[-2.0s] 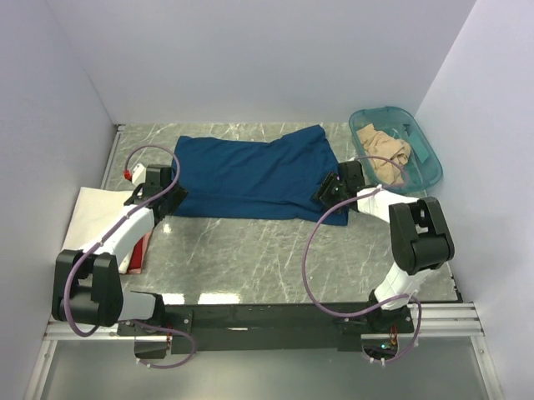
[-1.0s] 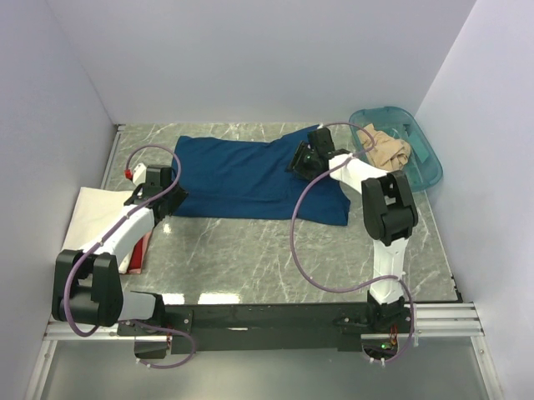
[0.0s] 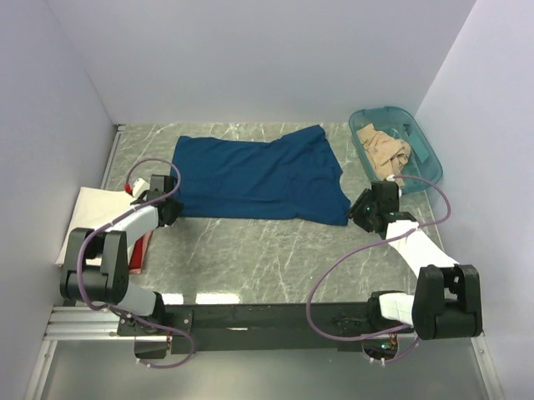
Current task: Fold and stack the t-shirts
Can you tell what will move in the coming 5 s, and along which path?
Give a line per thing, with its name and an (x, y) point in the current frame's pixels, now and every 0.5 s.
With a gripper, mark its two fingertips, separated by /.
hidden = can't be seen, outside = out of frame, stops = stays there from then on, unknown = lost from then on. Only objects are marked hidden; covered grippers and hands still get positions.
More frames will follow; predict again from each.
dark blue t-shirt: (261, 177) (261, 177) (262, 177) (263, 177) (263, 177) (262, 177) (262, 177) (262, 177) (261, 179) (263, 190) (264, 204)
robot's left gripper: (174, 215)/(178, 210) (174, 213)/(177, 208) (174, 212)/(177, 208) (174, 213)/(178, 208) (173, 210)/(180, 200) (169, 219)/(177, 208) (167, 218)/(174, 208) (170, 213)/(171, 211) (170, 214)/(170, 214) (166, 224)/(166, 224) (164, 240)/(164, 240)
robot's right gripper: (346, 214)/(354, 220) (343, 217)/(350, 222) (344, 221)/(344, 221) (355, 210)/(355, 210) (349, 211)/(357, 215) (333, 210)/(340, 214) (334, 216)/(342, 222) (339, 215)/(347, 222) (343, 216)/(343, 216) (348, 225)/(348, 225) (354, 248)/(354, 248)

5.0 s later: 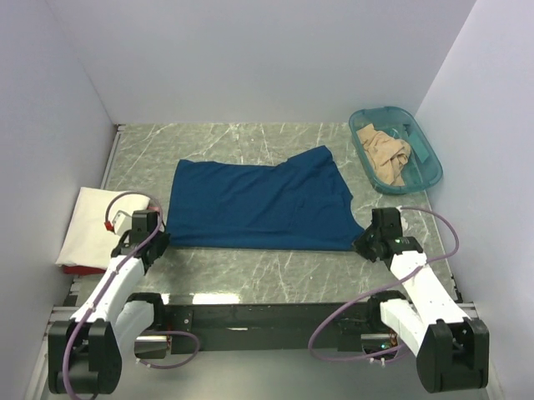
robot's left gripper: (164, 240)/(164, 240) (158, 243)/(165, 230) (165, 225)/(170, 217) (166, 224)/(171, 217) (169, 222)/(170, 221) (169, 218)/(169, 218) stops
robot's right gripper: (354, 247)/(354, 247) (346, 243)/(357, 253) (315, 213)/(326, 217) (300, 222)/(310, 225) (295, 222)/(303, 224) (291, 223)/(300, 225) (292, 207)/(300, 209) (298, 201)/(306, 203) (300, 201)/(305, 202) (309, 198)/(309, 198) (317, 190)/(317, 190)

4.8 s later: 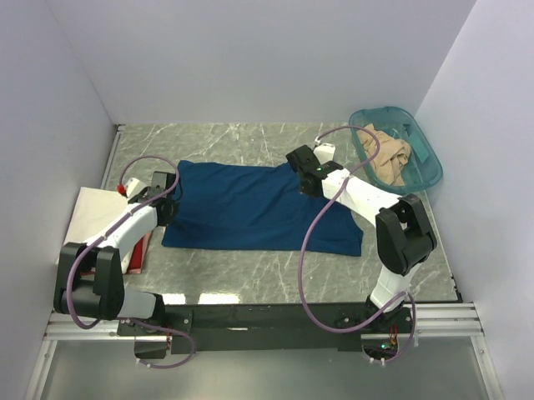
robot's left gripper: (168, 214)/(168, 214) (167, 211)/(167, 211) (169, 209)/(169, 209) (168, 208)/(168, 208) (169, 205)/(169, 205) (167, 202)/(177, 188) (212, 203)/(225, 194) (232, 218)/(246, 212) (237, 222)/(252, 217) stops
robot's right gripper: (315, 190)/(315, 190) (320, 189)/(320, 189) (322, 189)/(322, 189) (323, 189)/(323, 189) (321, 189)/(321, 189) (324, 185)/(337, 190) (335, 195)/(346, 200) (337, 200)/(340, 202) (342, 198)/(342, 198) (345, 193)/(345, 193) (334, 182)/(334, 182)

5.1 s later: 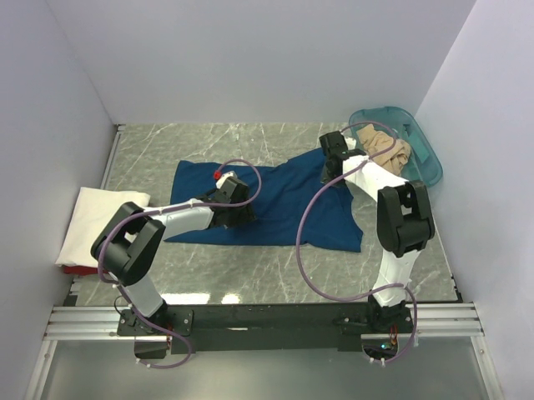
robot's right gripper: (331, 185)/(331, 185) (324, 185)/(330, 186) (335, 202)/(344, 206) (344, 246)/(353, 252) (347, 245)/(354, 252) (359, 238)/(360, 239) (349, 232)/(353, 235) (310, 188)/(314, 190) (305, 189)/(311, 190) (307, 195)/(310, 196) (305, 192)/(305, 192)

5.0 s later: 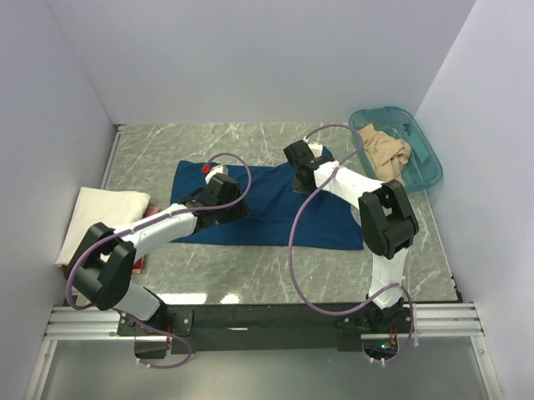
dark blue t-shirt: (265, 203) (265, 203) (265, 203) (265, 204) (266, 209) (267, 222) (267, 228) stops
robot's left gripper: (233, 215)/(248, 210) (232, 216)/(247, 211) (231, 214)/(246, 209) (230, 217)/(244, 212) (233, 227)/(247, 220) (233, 246)/(247, 237) (207, 197)/(221, 185) (180, 185)/(189, 174) (179, 189)/(186, 180) (182, 189)/(182, 189) (177, 182)/(177, 182)
robot's right gripper: (304, 191)/(304, 191) (297, 192)/(297, 192) (289, 192)/(300, 192) (306, 214)/(317, 219) (315, 229)/(324, 236) (324, 247)/(333, 255) (320, 195)/(330, 201) (301, 159)/(311, 163) (302, 161)/(311, 165) (305, 161)/(314, 164) (313, 161)/(323, 164)

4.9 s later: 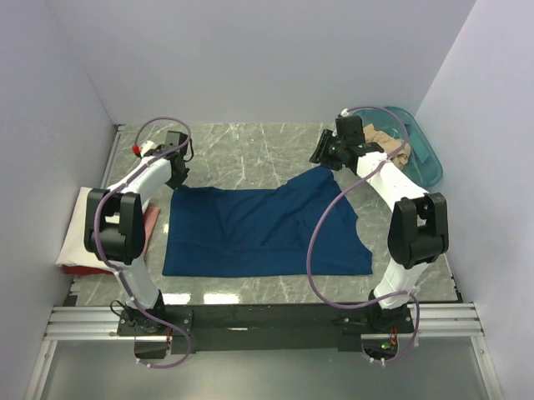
dark blue t-shirt: (267, 228) (267, 228) (267, 228) (267, 223) (267, 213) (266, 203) (266, 201) (266, 201) (266, 201) (266, 201) (269, 197)
robot's left gripper: (177, 183)/(177, 183) (177, 186)/(177, 186) (177, 185)/(177, 185) (177, 185)/(177, 185) (171, 168)/(171, 168) (166, 163)/(176, 151) (163, 222)/(170, 209) (162, 243)/(169, 229) (166, 248)/(173, 235) (172, 235)/(172, 235) (165, 214)/(165, 214)
robot's right gripper: (311, 160)/(321, 164) (326, 158)/(337, 162) (320, 162)/(331, 167) (321, 164)/(321, 164) (329, 148)/(329, 148) (329, 136)/(343, 144) (346, 192)/(359, 203) (352, 232)/(364, 244) (355, 233)/(366, 246) (355, 234)/(355, 234) (362, 211)/(362, 211)

